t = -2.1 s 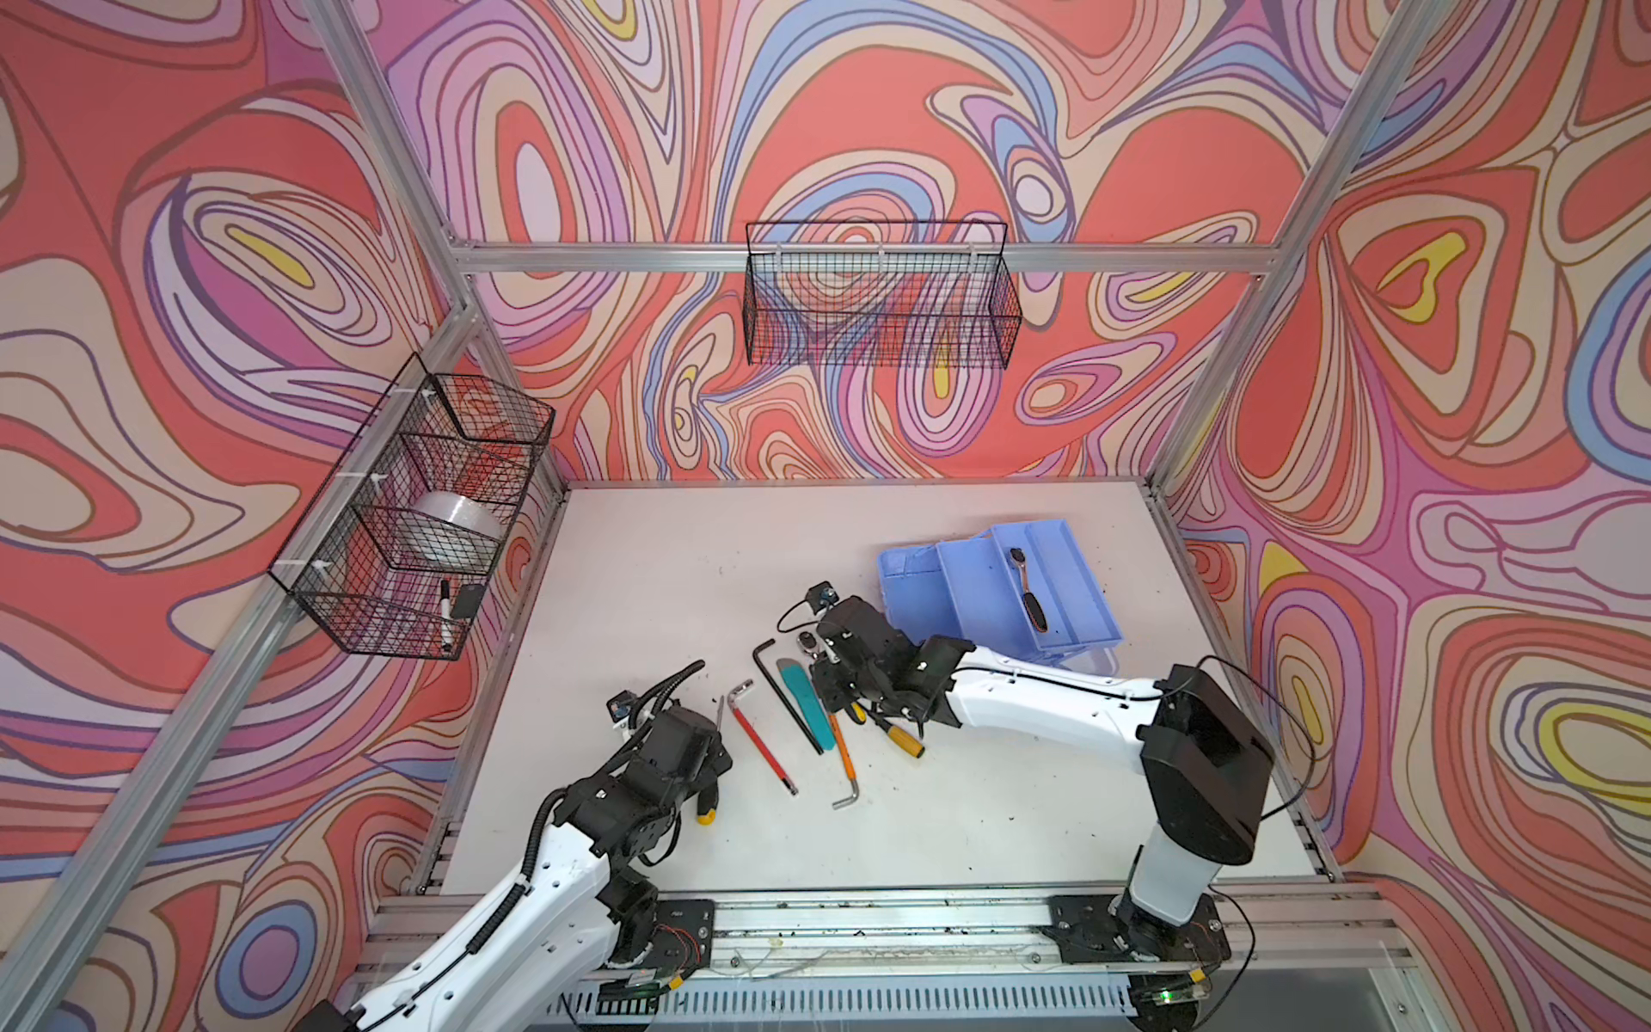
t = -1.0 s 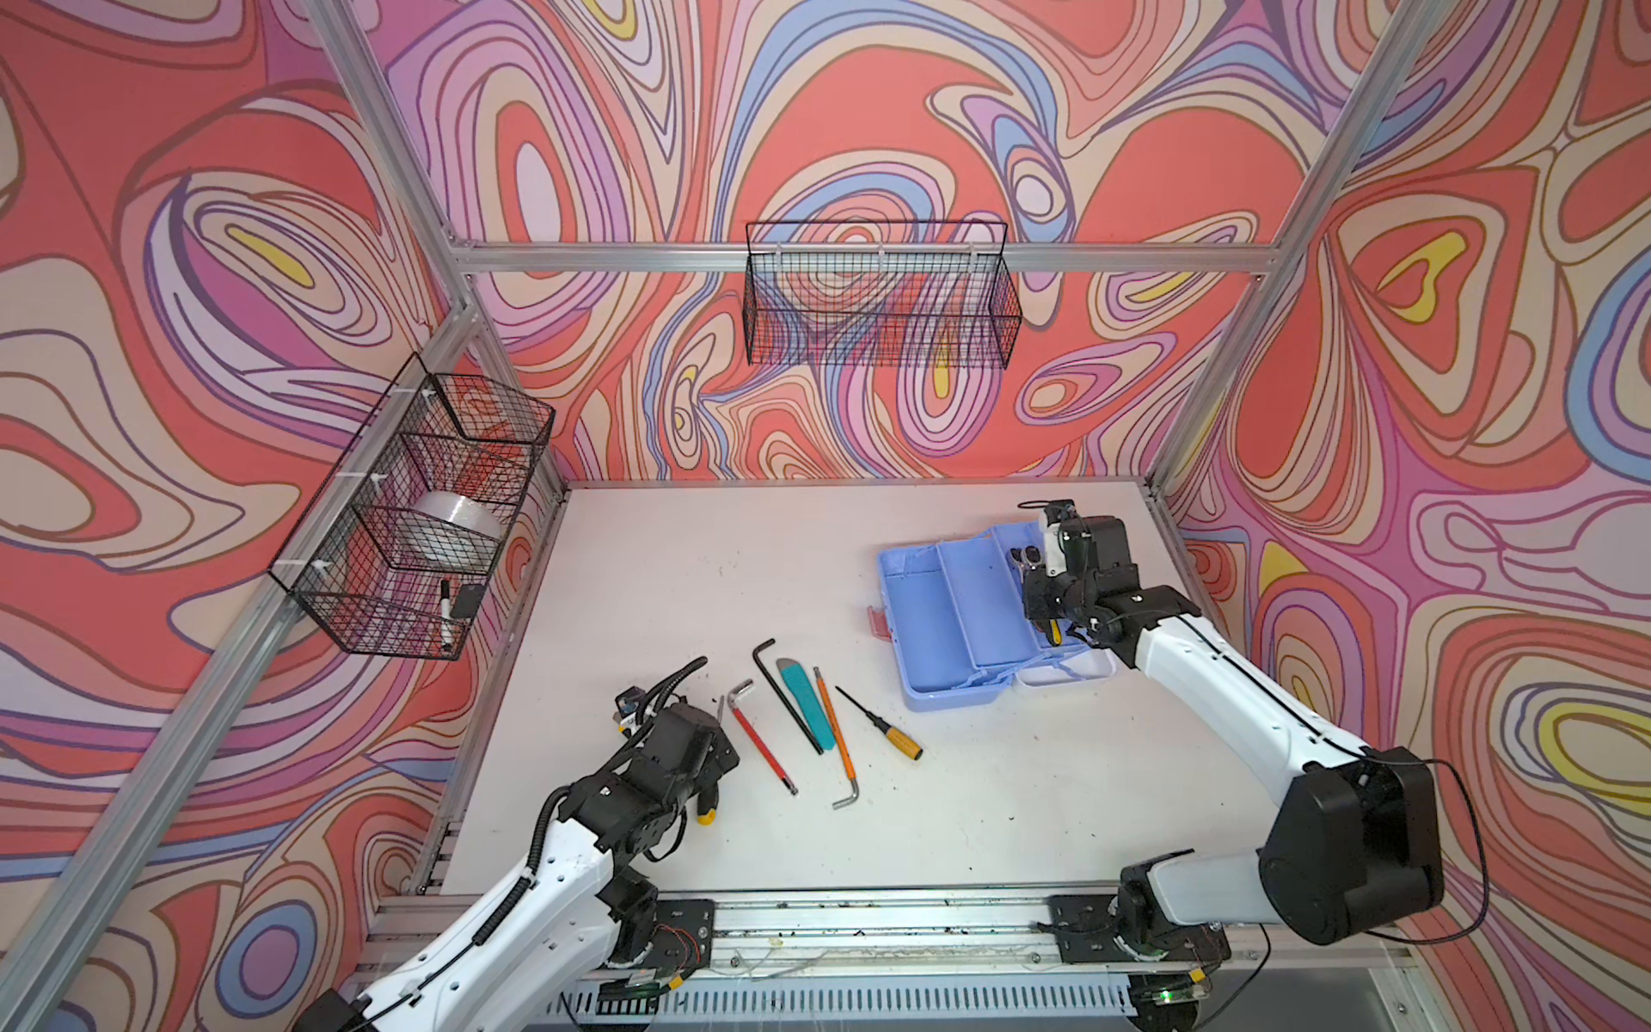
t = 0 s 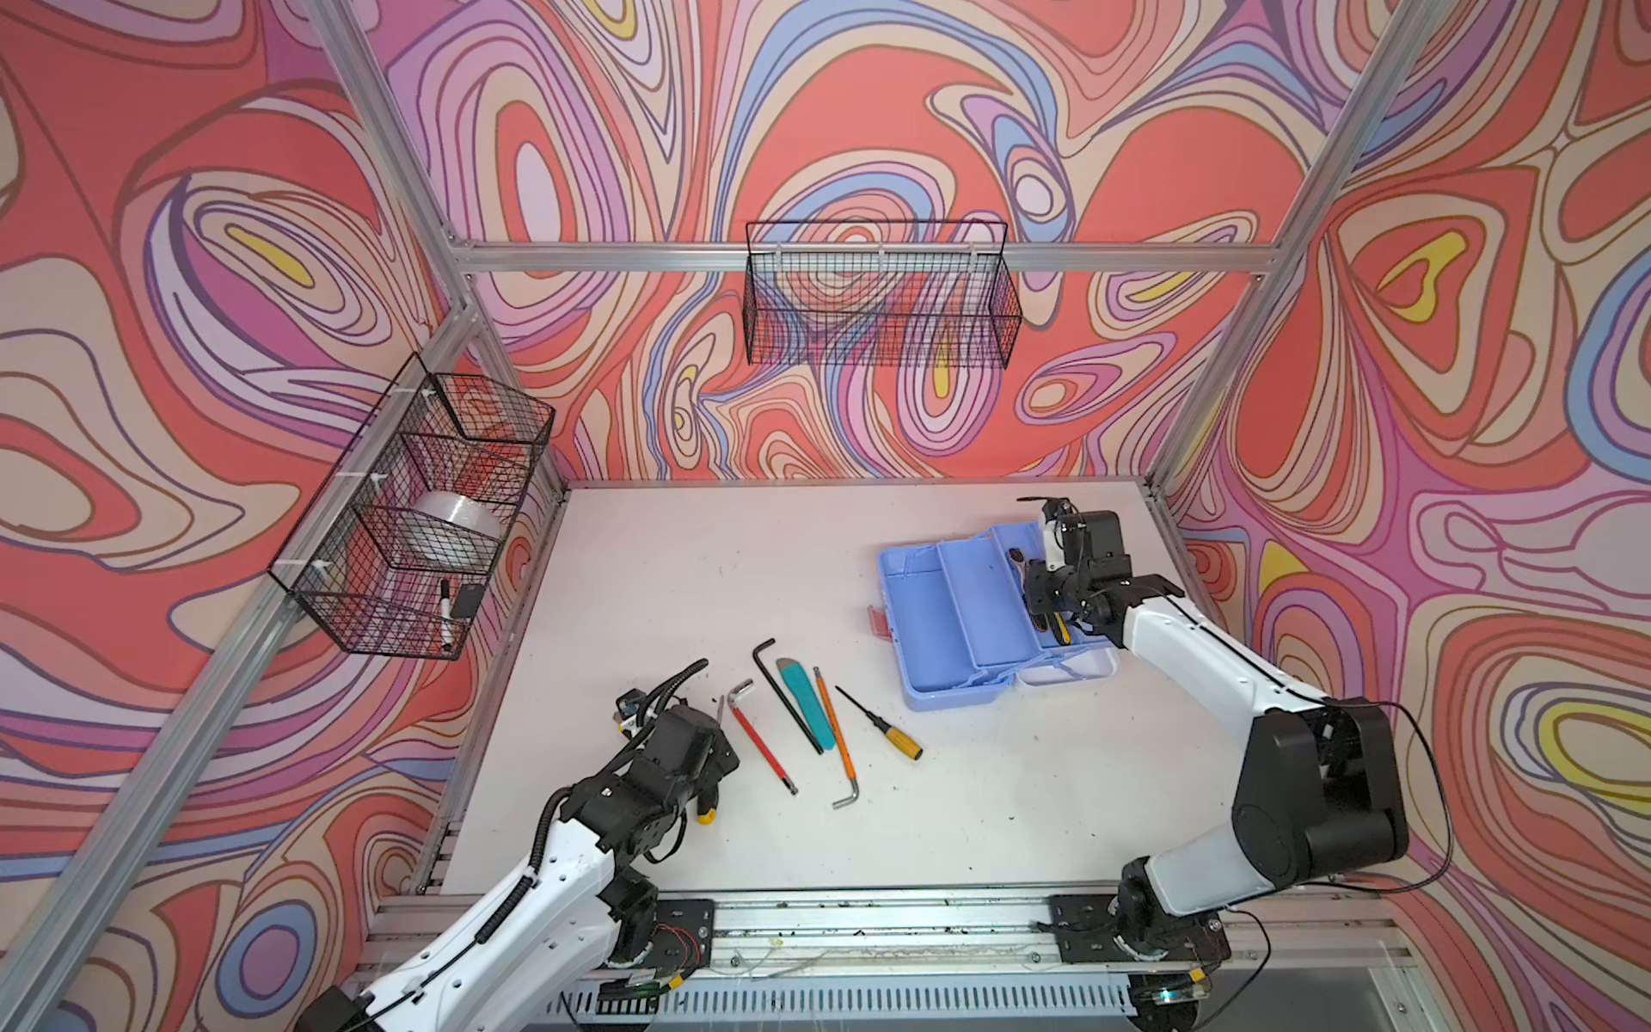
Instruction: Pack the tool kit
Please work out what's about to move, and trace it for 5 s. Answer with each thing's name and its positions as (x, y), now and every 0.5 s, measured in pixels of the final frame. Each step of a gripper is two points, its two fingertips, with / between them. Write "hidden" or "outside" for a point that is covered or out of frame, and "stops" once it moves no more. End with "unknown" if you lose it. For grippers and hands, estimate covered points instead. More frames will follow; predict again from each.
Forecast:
orange-handled screwdriver: (880, 722) (880, 722) (880, 722) (880, 722) (880, 722) (880, 722) (880, 720) (875, 709) (930, 621) (989, 594) (1048, 582)
robot's left gripper: (660, 775)/(719, 738) (663, 773)/(722, 736) (663, 774)/(722, 738) (662, 780)/(722, 744) (660, 783)/(721, 748) (660, 782)/(720, 746) (658, 781)/(718, 746) (657, 785)/(718, 749) (659, 794)/(721, 760) (662, 802)/(727, 772) (666, 805)/(731, 779)
robot's right gripper: (1035, 578)/(1048, 577) (1026, 564)/(1060, 562) (969, 614)/(1005, 603) (896, 692)/(925, 670) (873, 738)/(898, 721) (882, 749)/(906, 735) (888, 751)/(904, 742) (886, 742)/(895, 737) (931, 662)/(940, 658) (1036, 595)/(1046, 593) (1055, 600)/(1065, 599)

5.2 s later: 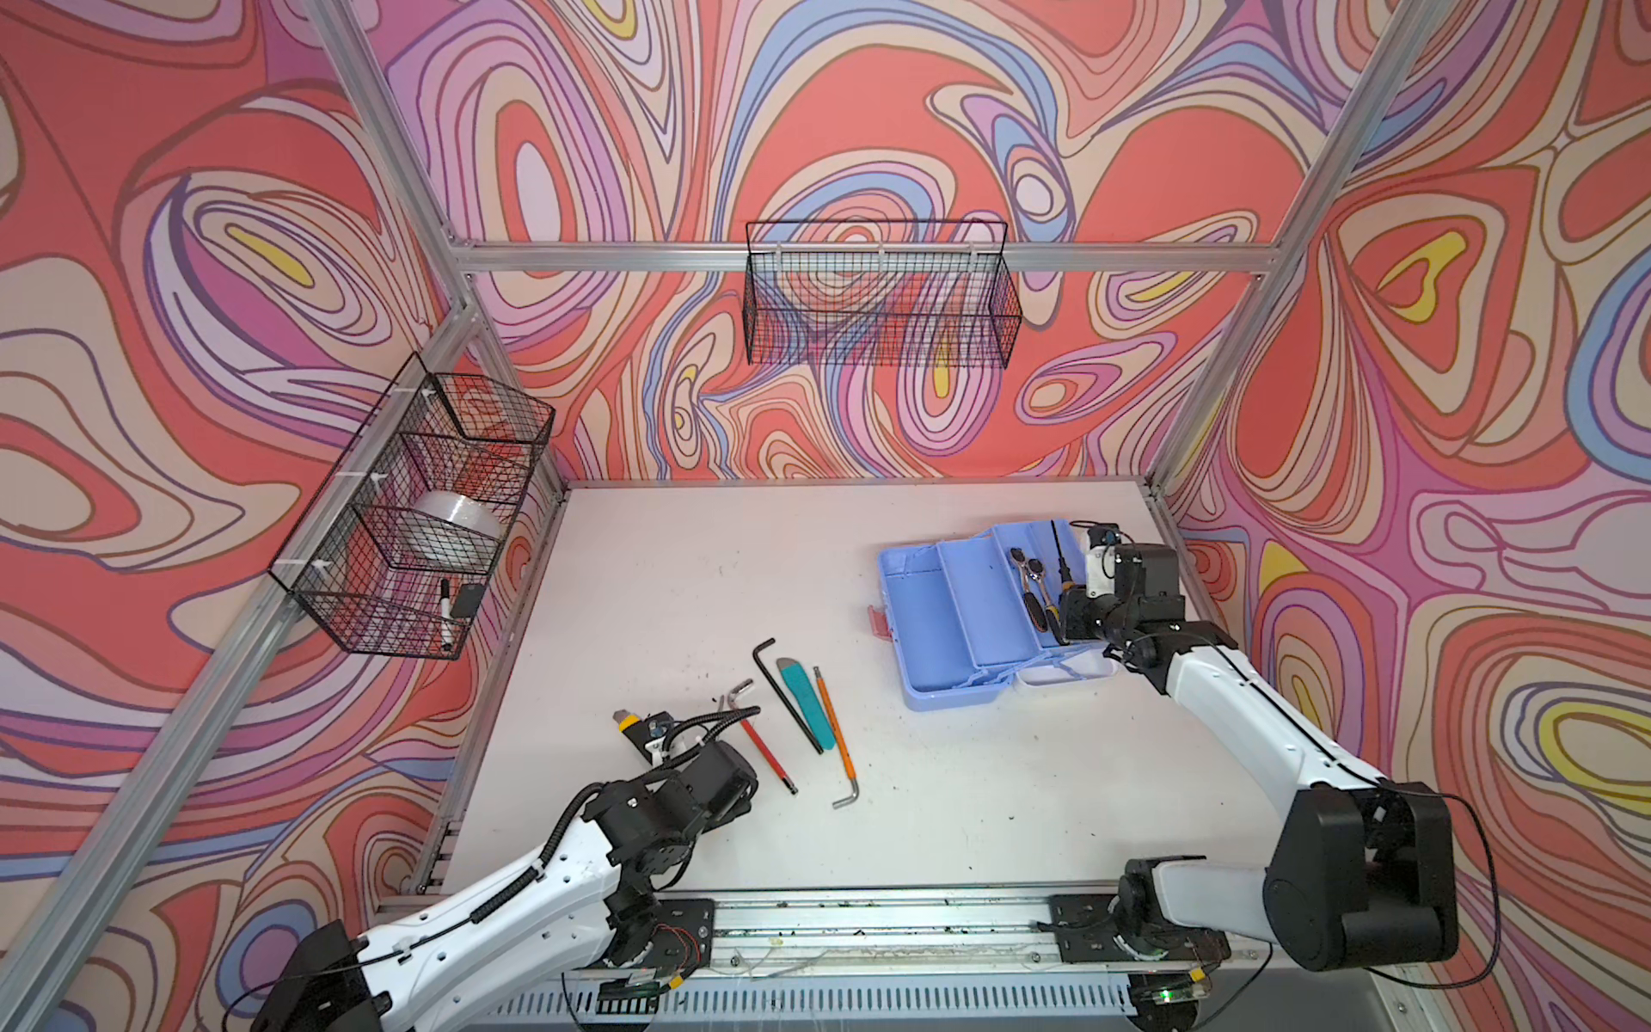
robot's left gripper: (667, 804)/(731, 778) (666, 807)/(729, 780) (667, 805)/(728, 779) (672, 805)/(723, 783) (683, 801)/(729, 783) (691, 793)/(733, 777) (699, 785)/(734, 773) (707, 778)/(733, 770) (719, 769)/(735, 764) (731, 763)/(741, 760) (737, 761)/(746, 758)

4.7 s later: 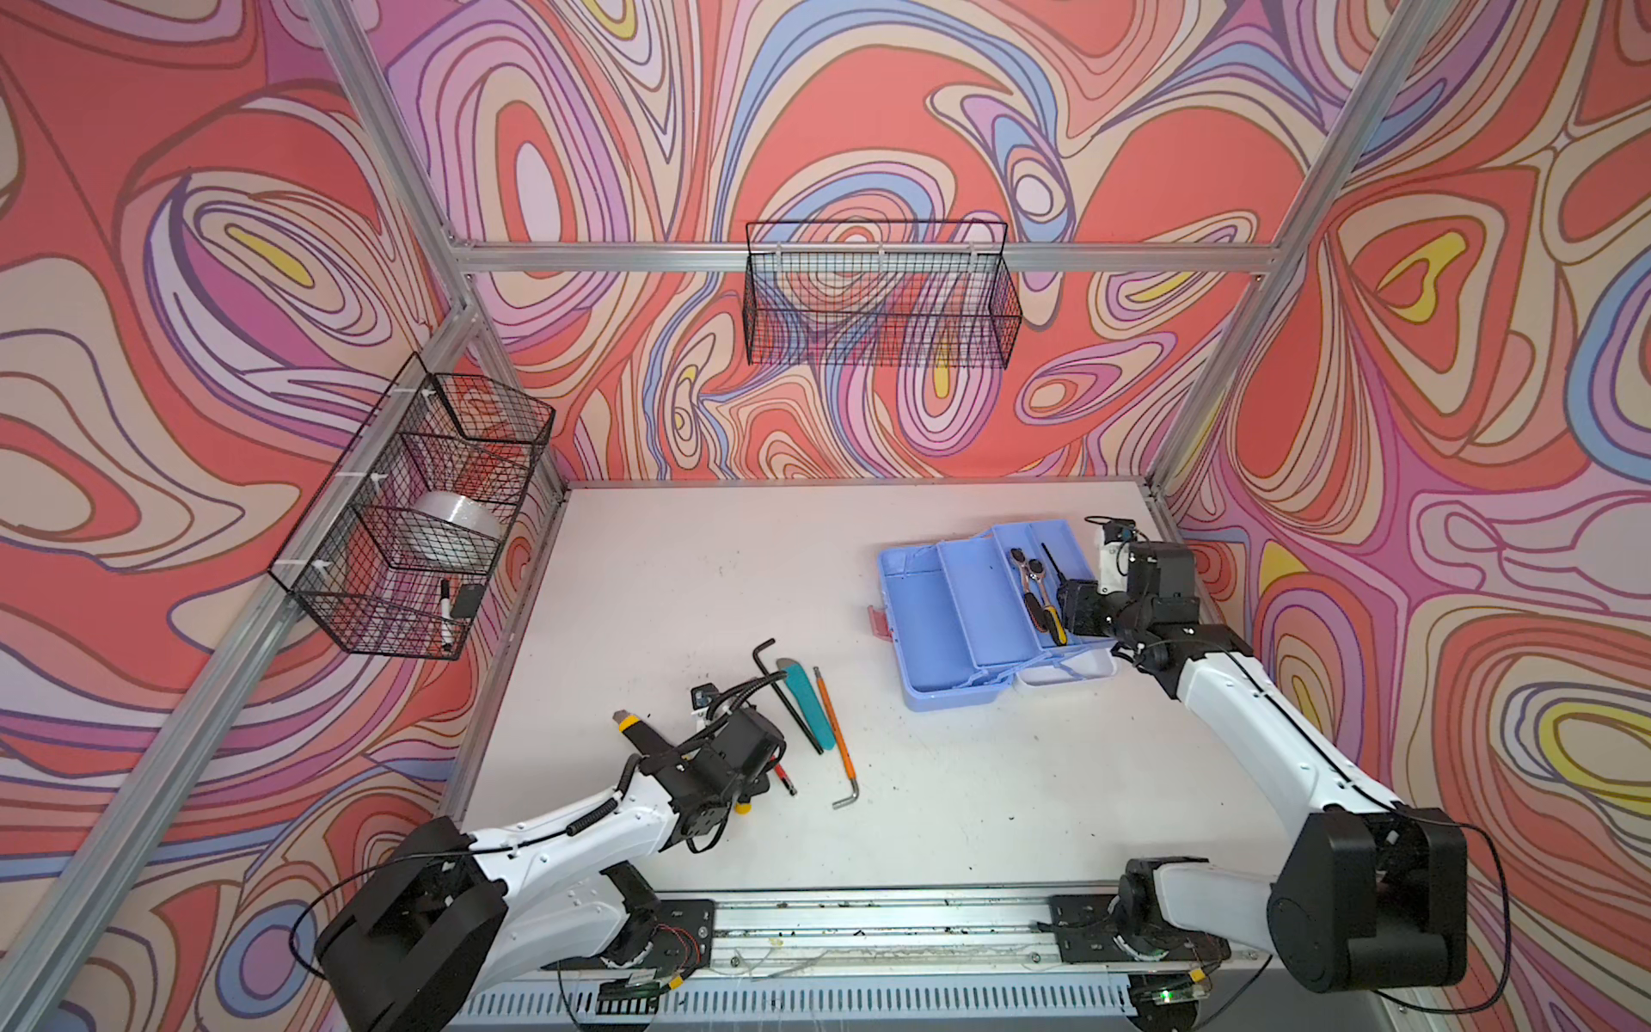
black and yellow screwdriver: (733, 756) (735, 759) (730, 764) (771, 728) (813, 691) (846, 680) (868, 676) (886, 672) (915, 652) (986, 617) (1067, 578)
robot's left gripper: (733, 763)/(743, 761) (737, 764)/(747, 762) (729, 773)/(739, 770) (751, 744)/(761, 742) (808, 700)/(818, 698) (848, 685)/(857, 684) (870, 682)/(879, 681) (887, 675)/(896, 675) (863, 669)/(902, 667) (781, 702)/(842, 696) (758, 718)/(820, 710)
robot's right gripper: (1060, 592)/(1093, 595) (1060, 592)/(1093, 595) (1049, 592)/(1079, 594) (1029, 588)/(1053, 592) (931, 614)/(951, 614) (884, 625)/(903, 626) (867, 626)/(884, 628) (872, 626)/(873, 626) (887, 614)/(887, 614) (1022, 537)/(1022, 537) (1065, 519)/(1065, 519)

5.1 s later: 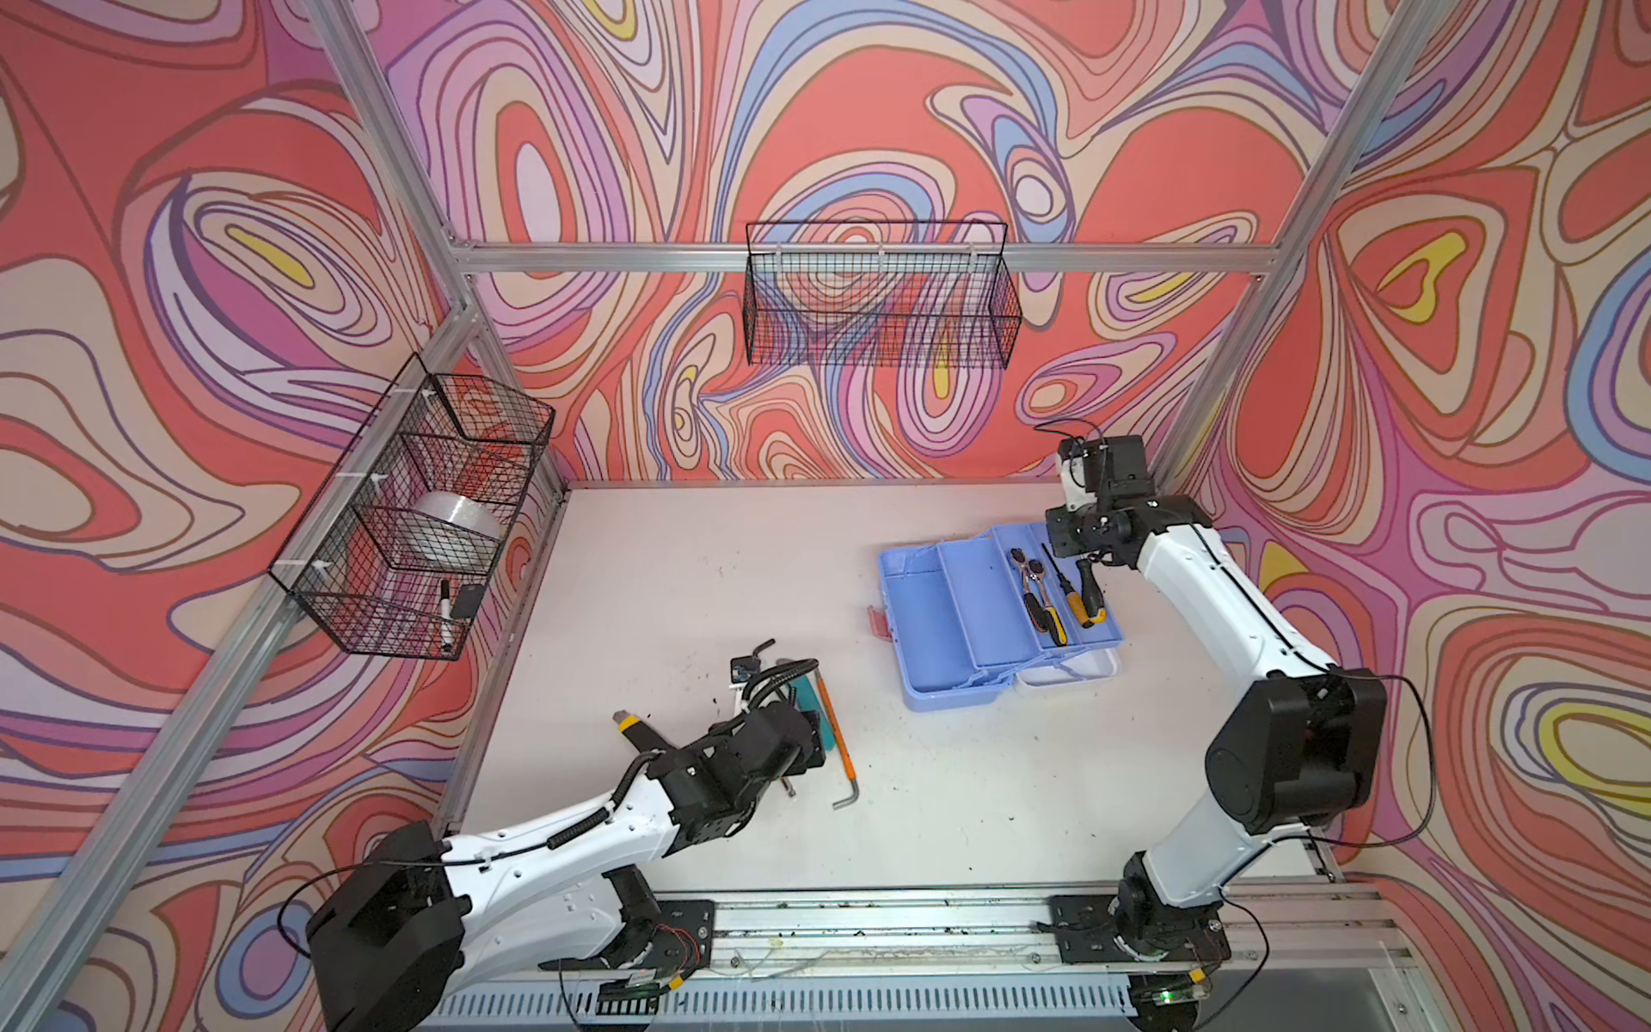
robot's left gripper: (754, 724)/(816, 716) (752, 724)/(814, 717) (750, 724)/(812, 716) (749, 726)/(811, 717) (735, 734)/(798, 720) (713, 744)/(778, 725) (685, 757)/(749, 731) (666, 769)/(730, 738) (657, 777)/(721, 745) stops
robot's right gripper: (1070, 526)/(1070, 526) (1073, 539)/(1073, 539) (1062, 548)/(1074, 544) (1051, 538)/(1082, 534) (1011, 555)/(1052, 554) (913, 605)/(948, 598) (848, 668)/(877, 658) (787, 712)/(813, 698) (788, 711)/(809, 700) (792, 703)/(812, 693) (796, 698)/(814, 688)

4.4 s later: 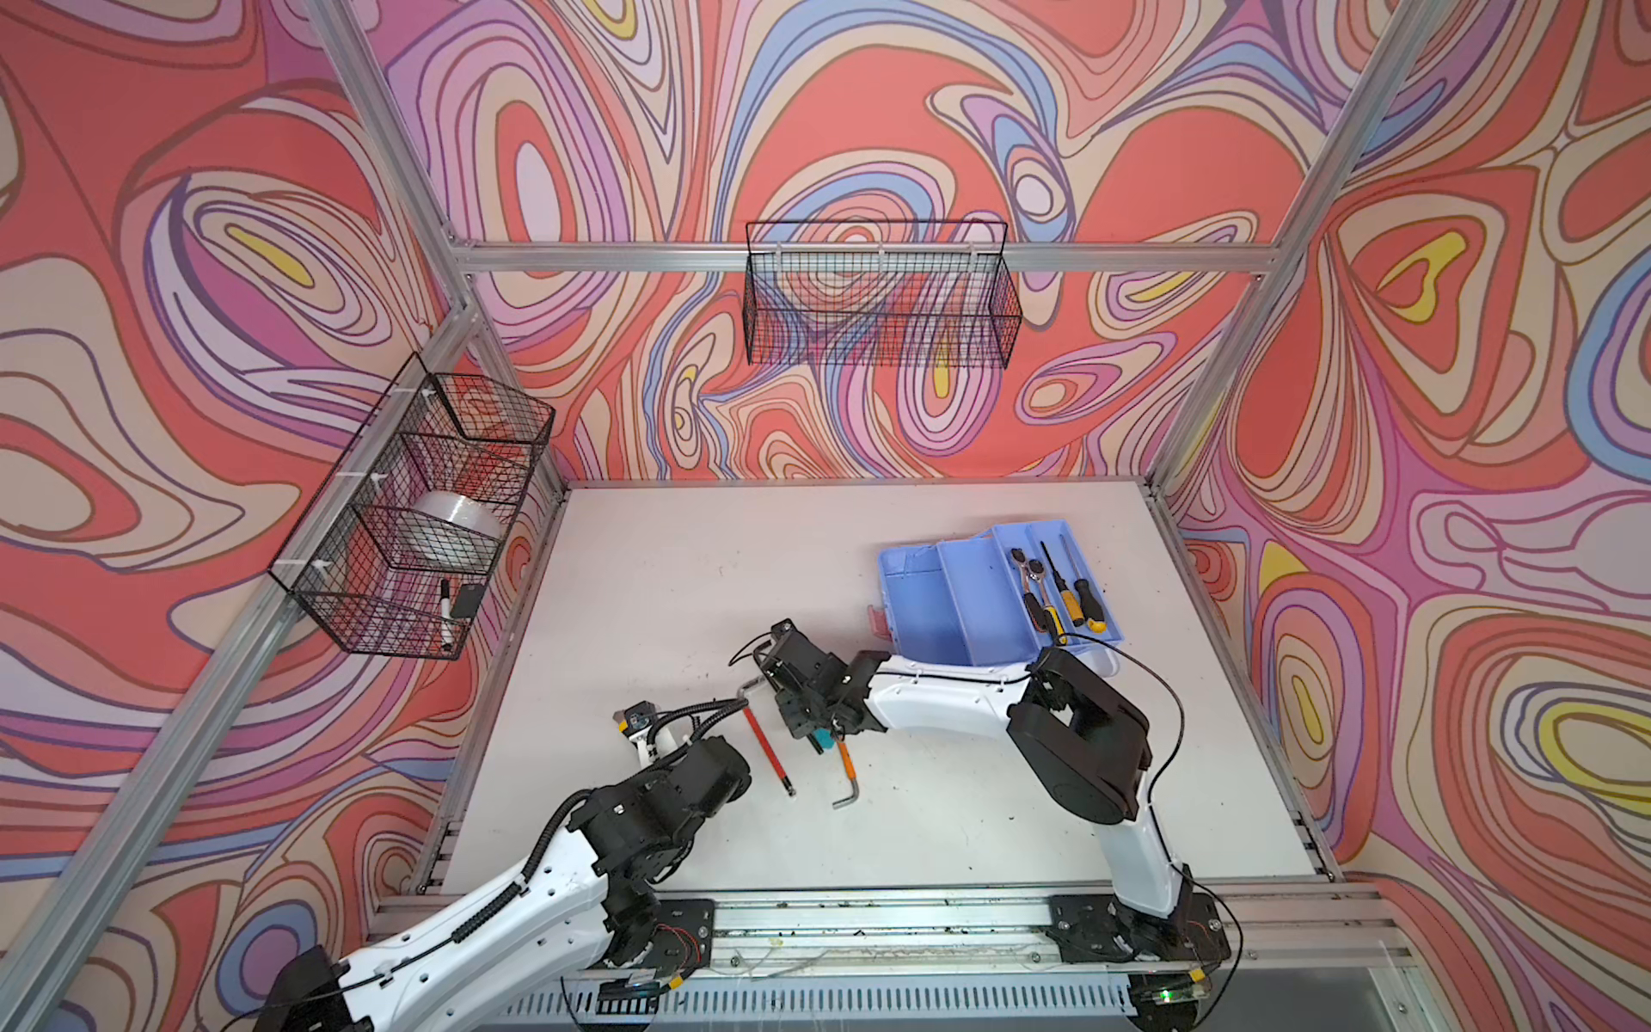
teal utility knife: (805, 702) (808, 699) (812, 697) (814, 693) (815, 689) (818, 687) (851, 664) (903, 626) (943, 607) (975, 599) (990, 598)
robot's right gripper: (791, 704)/(811, 693) (793, 697)/(811, 686) (803, 693)/(820, 683) (805, 688)/(814, 684) (806, 688)/(812, 685) (813, 691)/(817, 689) (813, 671)/(817, 669) (881, 625)/(885, 624) (962, 598)/(966, 598) (984, 598)/(989, 597) (992, 580)/(998, 579)

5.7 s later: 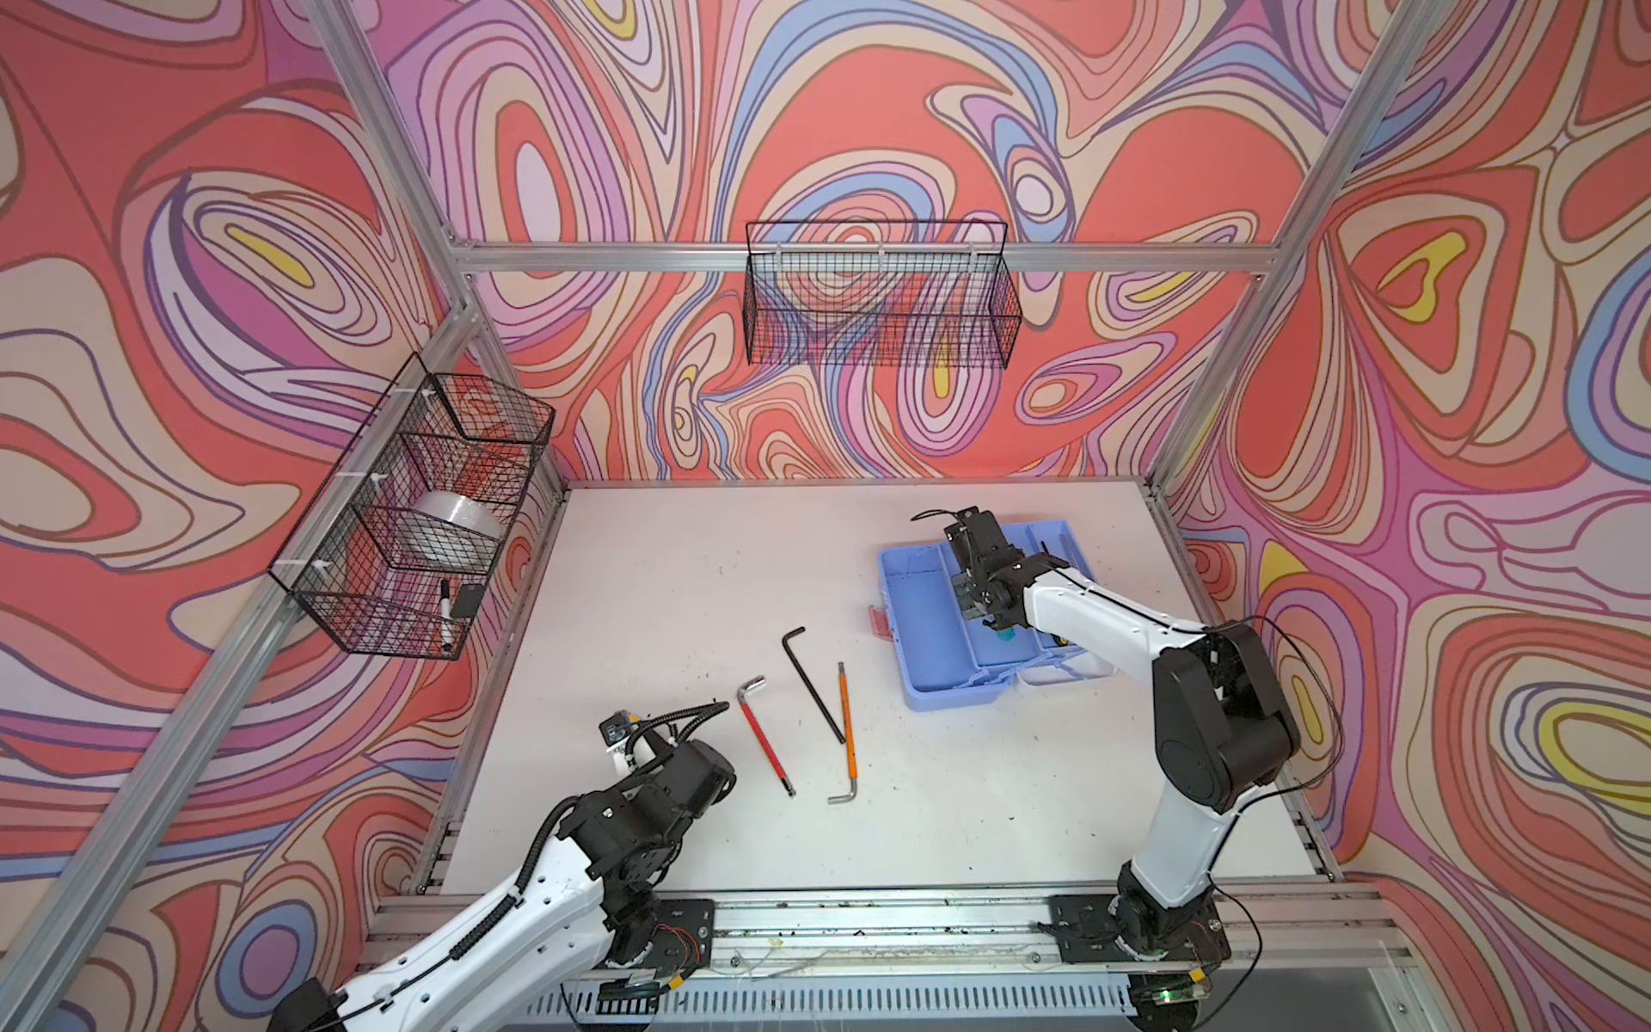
yellow and black utility knife: (650, 743) (650, 743) (650, 743) (650, 743) hidden hidden (686, 722) (697, 719) (715, 710) (741, 699) (779, 681)
robot's left gripper: (629, 797)/(692, 759) (635, 788)/(692, 751) (645, 784)/(692, 754) (668, 760)/(701, 742) (690, 746)/(712, 736) (674, 753)/(715, 734) (679, 728)/(712, 713) (694, 720)/(709, 713) (698, 713)/(716, 705) (736, 696)/(754, 690) (780, 677)/(798, 674)
robot's right gripper: (982, 586)/(1000, 581) (966, 575)/(990, 570) (967, 583)/(992, 578) (971, 584)/(995, 579) (972, 585)/(997, 580) (970, 584)/(996, 579) (972, 585)/(998, 580) (971, 585)/(997, 580) (954, 594)/(977, 590) (893, 602)/(916, 597) (844, 618)/(864, 614)

